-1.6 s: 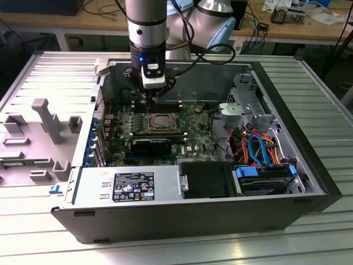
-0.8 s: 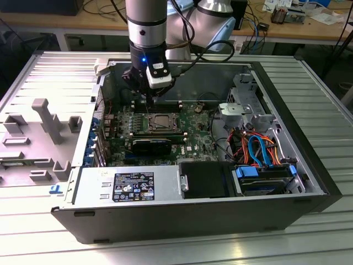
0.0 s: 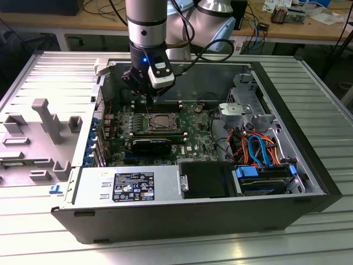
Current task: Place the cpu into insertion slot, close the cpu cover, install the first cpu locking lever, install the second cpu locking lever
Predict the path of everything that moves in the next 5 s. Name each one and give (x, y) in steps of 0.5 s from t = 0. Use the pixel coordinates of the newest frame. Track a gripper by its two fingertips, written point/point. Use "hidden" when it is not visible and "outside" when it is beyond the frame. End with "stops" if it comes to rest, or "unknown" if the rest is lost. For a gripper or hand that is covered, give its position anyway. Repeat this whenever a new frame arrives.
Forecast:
gripper: (150, 105)/(150, 105) (150, 105)/(150, 105) (149, 105)/(149, 105) (148, 105)/(148, 105) (148, 105)/(147, 105) (148, 105)/(147, 105) (148, 105)/(147, 105) (147, 105)/(147, 105) (145, 105)/(144, 105) (141, 105)/(141, 105) (141, 105)/(140, 105)

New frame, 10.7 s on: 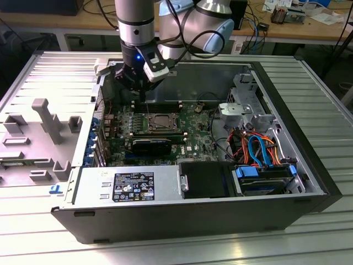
metal cpu locking lever: (148, 108) (151, 108) (154, 108) (157, 108) stops
gripper: (143, 100)/(143, 100) (144, 100)/(144, 100) (148, 101)/(148, 101) (148, 101)/(148, 101) (150, 102)/(149, 102) (154, 102)/(154, 102) (156, 103)/(156, 103) (156, 103)/(156, 103) stops

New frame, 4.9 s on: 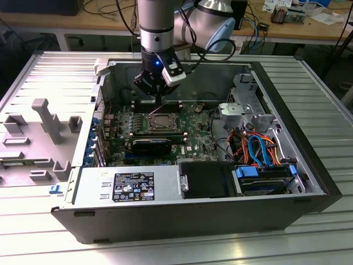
gripper: (159, 105)/(158, 105) (159, 105)/(159, 105) (160, 105)/(159, 105) (160, 106)/(160, 106) (162, 106)/(161, 106) (163, 106)/(163, 106) (164, 107)/(164, 107) (165, 108)/(165, 108) stops

